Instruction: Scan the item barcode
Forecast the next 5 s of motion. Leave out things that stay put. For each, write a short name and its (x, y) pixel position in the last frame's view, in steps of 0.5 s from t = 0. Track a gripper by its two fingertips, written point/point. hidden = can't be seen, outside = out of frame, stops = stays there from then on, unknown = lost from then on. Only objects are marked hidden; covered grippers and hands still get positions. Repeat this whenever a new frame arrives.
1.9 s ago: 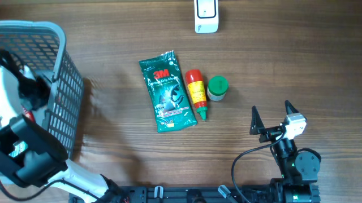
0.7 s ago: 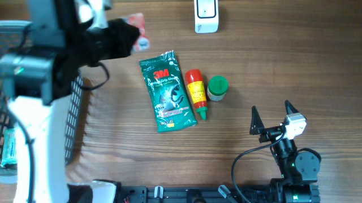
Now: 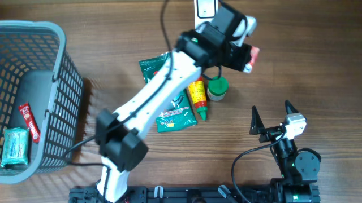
red sauce bottle with yellow label: (196, 92) (196, 92) (192, 93) (187, 94) stops
small jar with green lid: (217, 88) (217, 88) hidden hidden (204, 86) stops
small red and white pack: (250, 59) (248, 85) hidden hidden (235, 92) stops
red stick sachet: (29, 122) (29, 122) (29, 122) (29, 122) (29, 122) (29, 122) (29, 122) (29, 122) (29, 120) (33, 117) (20, 65)
robot's left gripper: (247, 59)/(248, 59) (248, 84)/(250, 84) (228, 93)/(229, 94) (224, 95)/(237, 98) (208, 46)/(231, 47) (62, 54)/(96, 31) outside/(11, 77) (30, 146)/(38, 117) (35, 142)/(41, 118) (47, 130)/(47, 129) (18, 79)/(19, 78)

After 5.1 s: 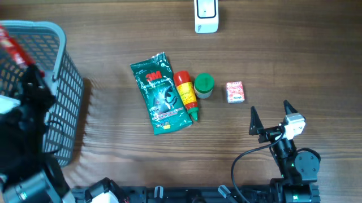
red stick sachet: (17, 52) (88, 71) (159, 90) (215, 105) stops
robot's left gripper: (35, 68)/(35, 68) (184, 82)/(185, 82) (208, 110)/(209, 110) (197, 105)/(222, 113) (138, 74)/(171, 75) (15, 63)/(50, 38) outside/(9, 93) (15, 158)/(20, 129) (7, 153)/(13, 125) (21, 139)/(21, 139) (5, 146)/(17, 116)

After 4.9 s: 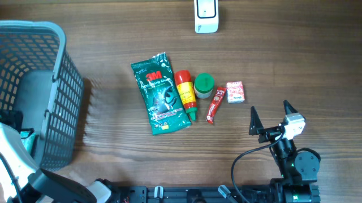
teal wipes packet: (22, 146) (22, 146) (22, 146) hidden (22, 144) hidden (31, 129) (34, 120) (31, 119) (20, 106) (10, 93)
robot's left gripper: (8, 140)/(13, 122) (13, 148)/(39, 133) (6, 157)/(39, 148) outside/(29, 150) (5, 150)/(37, 151) (20, 142)/(34, 144) (34, 117)/(42, 120) outside/(26, 100) (15, 116)/(46, 113) (33, 112)/(47, 110) outside/(6, 87)

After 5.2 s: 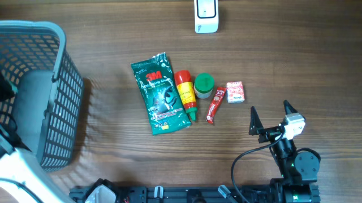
teal wipes packet: (6, 87) (125, 95) (222, 104) (228, 118) (234, 129) stops
robot's left gripper: outside (153, 50)/(163, 57) (230, 103)/(237, 111) (226, 110)/(243, 127) (154, 20)/(185, 34) (78, 11)/(124, 22) outside/(60, 92) (24, 133)/(88, 137) (66, 134)/(107, 134) (77, 148)/(114, 146) (77, 148)/(114, 146)

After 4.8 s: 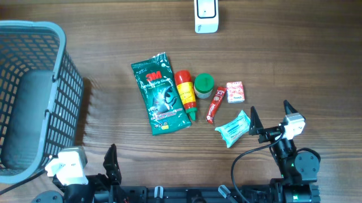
teal wipes packet: (234, 129) (234, 129) (234, 129) (234, 129) (232, 126) (230, 123) (228, 121) (227, 120) (227, 120) (225, 121) (211, 126)
robot's right gripper: (252, 107)/(282, 101) (234, 124)/(245, 114) (239, 106)/(250, 107) (242, 124)/(242, 124) (241, 129)/(241, 129) (242, 112)/(242, 113) (246, 125)/(247, 125) (237, 107)/(241, 109) (216, 112)/(231, 112) (220, 121)/(233, 119) (211, 122)/(212, 122)

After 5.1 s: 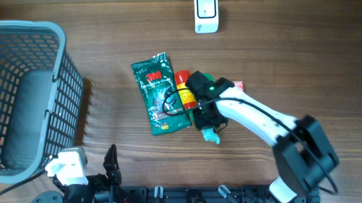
teal wipes packet: (208, 127) (171, 142) (171, 127) hidden hidden hidden (256, 18) (359, 63) hidden hidden hidden
robot's right gripper: (203, 128)/(204, 128) (167, 143)/(168, 143) (168, 134)/(168, 132) (184, 78)/(185, 76) (213, 25)/(215, 24) (212, 11)/(213, 10) (247, 17)/(248, 15) outside outside (302, 30)/(319, 53) (235, 93)/(245, 111)

